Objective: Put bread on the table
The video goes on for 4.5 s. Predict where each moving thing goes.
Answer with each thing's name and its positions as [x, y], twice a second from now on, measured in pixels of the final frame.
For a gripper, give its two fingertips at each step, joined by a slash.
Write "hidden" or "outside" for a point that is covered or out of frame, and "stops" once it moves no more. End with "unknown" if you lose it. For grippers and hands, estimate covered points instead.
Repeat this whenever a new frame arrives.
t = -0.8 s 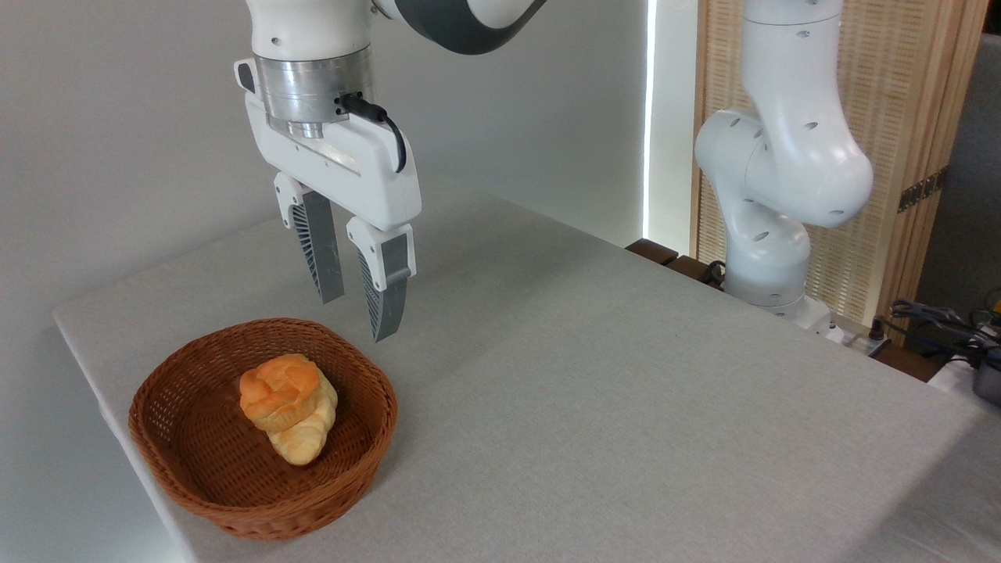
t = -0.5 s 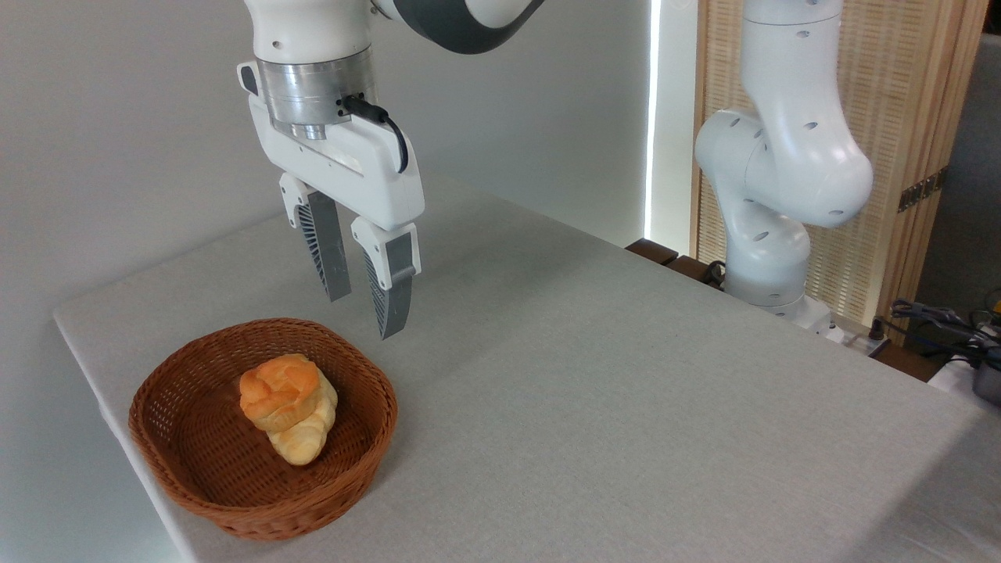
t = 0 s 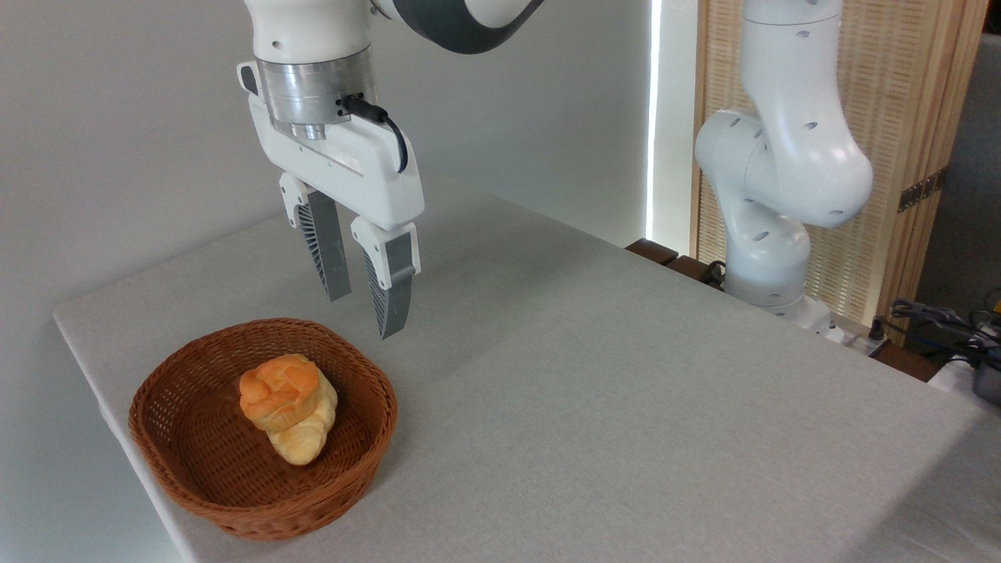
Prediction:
round orange bread roll: [280, 393] [280, 393] [279, 393] [278, 394] [277, 395] [277, 397] [331, 349] [386, 308] [425, 349] [430, 350]
robot gripper: [339, 297]/[391, 335] [339, 297]/[391, 335] [309, 325]/[355, 364] [279, 352]/[319, 394] [255, 374]/[290, 416] [258, 375]/[283, 410] [312, 329]/[338, 360] [366, 289]/[394, 319] [382, 310]/[411, 342] [353, 286]/[386, 324]

